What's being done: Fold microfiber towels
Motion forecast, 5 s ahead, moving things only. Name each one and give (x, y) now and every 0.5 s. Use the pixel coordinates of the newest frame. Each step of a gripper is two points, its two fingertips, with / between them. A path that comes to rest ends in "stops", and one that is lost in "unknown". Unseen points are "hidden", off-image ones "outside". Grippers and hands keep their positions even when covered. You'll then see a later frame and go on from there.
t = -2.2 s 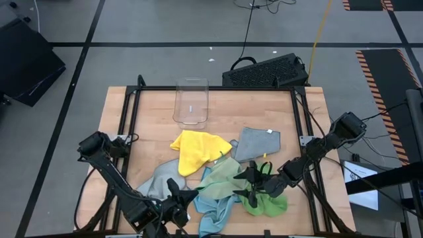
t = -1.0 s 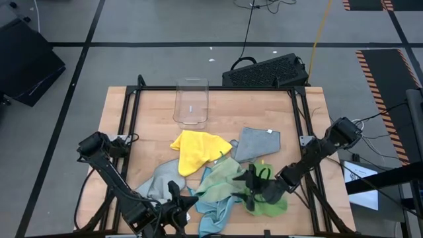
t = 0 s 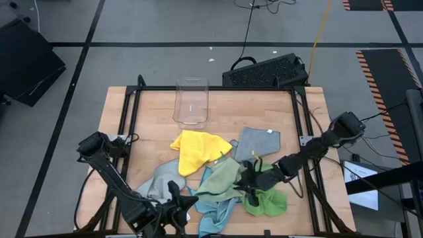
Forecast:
light green microfiber towel: (222, 181) (226, 182) (229, 183) (231, 185) (234, 189) (236, 190) (239, 190) stops
robot's left gripper: (199, 198)/(199, 198) (200, 194)/(201, 194) (205, 203)/(205, 204) (211, 198)/(211, 198) (209, 204)/(209, 204) (212, 189)/(212, 190) (208, 187)/(208, 187) (206, 194)/(206, 194) stops
robot's right gripper: (234, 189)/(233, 188) (247, 188)/(247, 188) (253, 196)/(253, 195) (251, 198)/(251, 196) (252, 202)/(252, 196) (253, 198)/(253, 190) (261, 207)/(260, 199) (284, 219)/(280, 211) (278, 219)/(273, 208) (272, 215)/(269, 209) (273, 215)/(273, 215)

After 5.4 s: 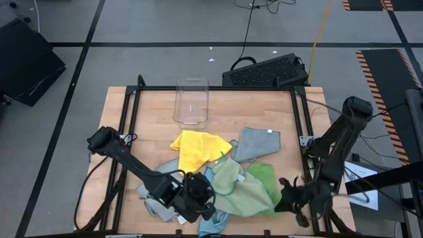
light green microfiber towel: (240, 190) (241, 174) (250, 145) (250, 135) (255, 135) (255, 141) (256, 129) (258, 111) (249, 141) (244, 149) (242, 151)
robot's left gripper: (216, 192)/(216, 192) (228, 166)/(228, 166) (238, 129)/(238, 129) (234, 111)/(234, 111) (231, 123)/(231, 123) (228, 130)/(228, 130) (227, 106)/(227, 106) (227, 107)/(227, 107) (223, 130)/(224, 130) (218, 154)/(218, 154) (219, 171)/(219, 171)
robot's right gripper: (275, 211)/(275, 211) (267, 161)/(267, 161) (277, 118)/(277, 118) (279, 111)/(279, 111) (286, 109)/(286, 109) (285, 119)/(285, 119) (292, 97)/(292, 97) (288, 96)/(288, 96) (275, 133)/(275, 133) (273, 151)/(273, 151) (277, 170)/(277, 170)

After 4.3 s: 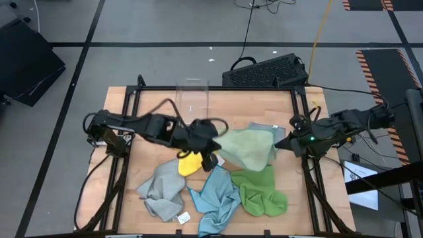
light green microfiber towel: (245, 148) (242, 151) (241, 151) (249, 120) (252, 122) (244, 152) (243, 163) (244, 167) (241, 165) (240, 161) (239, 159)
robot's left gripper: (221, 146)/(221, 147) (216, 161)/(217, 161) (226, 152)/(226, 152) (235, 95)/(235, 95) (226, 121)/(226, 121) (214, 168)/(214, 168) (211, 190)/(211, 190) (209, 195)/(209, 195) (208, 172)/(208, 172) (208, 151)/(208, 151) (209, 142)/(209, 142)
robot's right gripper: (274, 147)/(274, 147) (274, 161)/(275, 161) (266, 151)/(266, 151) (281, 92)/(281, 92) (278, 119)/(278, 119) (285, 152)/(285, 152) (296, 179)/(296, 179) (297, 193)/(297, 193) (280, 173)/(280, 173) (272, 150)/(272, 150) (267, 142)/(267, 142)

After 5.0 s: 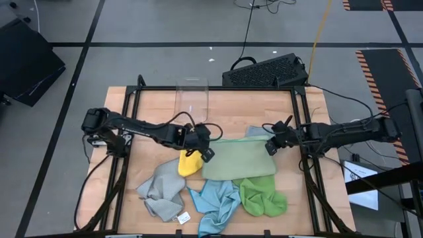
robot's left gripper: (209, 142)/(209, 142) (209, 141)/(209, 141) (208, 139)/(211, 143) (197, 136)/(203, 140) (199, 150)/(205, 155) (193, 141)/(203, 146) (200, 136)/(209, 144) (201, 132)/(207, 141) (204, 135)/(209, 145) (203, 136)/(207, 144) (205, 139)/(207, 143)
robot's right gripper: (267, 142)/(267, 142) (267, 138)/(268, 138) (266, 136)/(269, 135) (264, 143)/(268, 141) (264, 145)/(267, 144) (264, 149)/(266, 148) (270, 157)/(271, 153) (271, 156)/(271, 152) (267, 150)/(270, 146) stops

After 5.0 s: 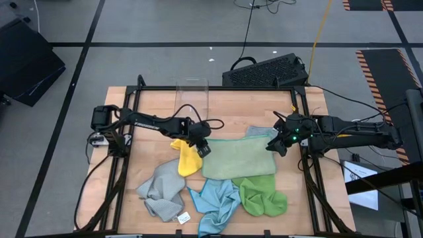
light green microfiber towel: (239, 158) (239, 158) (241, 158) (242, 158) (242, 158) (242, 158) (244, 158) (245, 157) (246, 156) (247, 154) (246, 152)
robot's left gripper: (205, 139)/(207, 143) (211, 141)/(211, 142) (222, 143)/(222, 144) (224, 146)/(224, 147) (223, 146)/(223, 146) (219, 145)/(223, 151) (211, 152)/(218, 161) (210, 159)/(214, 163) (213, 160)/(219, 166) (222, 148)/(227, 153) (228, 149)/(229, 150)
robot's right gripper: (266, 149)/(268, 145) (259, 147)/(261, 143) (236, 147)/(235, 141) (221, 151)/(219, 144) (221, 150)/(220, 147) (222, 148)/(222, 148) (229, 146)/(229, 146) (231, 144)/(231, 144) (237, 138)/(237, 138) (240, 138)/(240, 138) (244, 139)/(244, 138)

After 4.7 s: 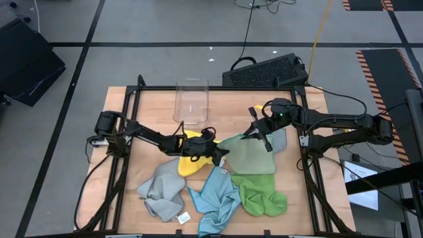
robot's left gripper: (225, 146)/(229, 151) (229, 148)/(229, 148) (232, 154)/(231, 154) (227, 130)/(228, 131) (232, 135)/(232, 136) (234, 145)/(234, 145) (235, 146)/(236, 147) (235, 146)/(235, 146) (235, 146)/(236, 147) (237, 147)/(237, 148) (230, 144)/(231, 146)
robot's right gripper: (240, 138)/(240, 138) (249, 136)/(249, 136) (263, 134)/(263, 134) (251, 126)/(251, 126) (253, 129)/(253, 129) (255, 137)/(255, 137) (255, 140)/(255, 138) (253, 140)/(254, 134) (253, 140)/(252, 135) (251, 135)/(251, 135) (253, 134)/(253, 134)

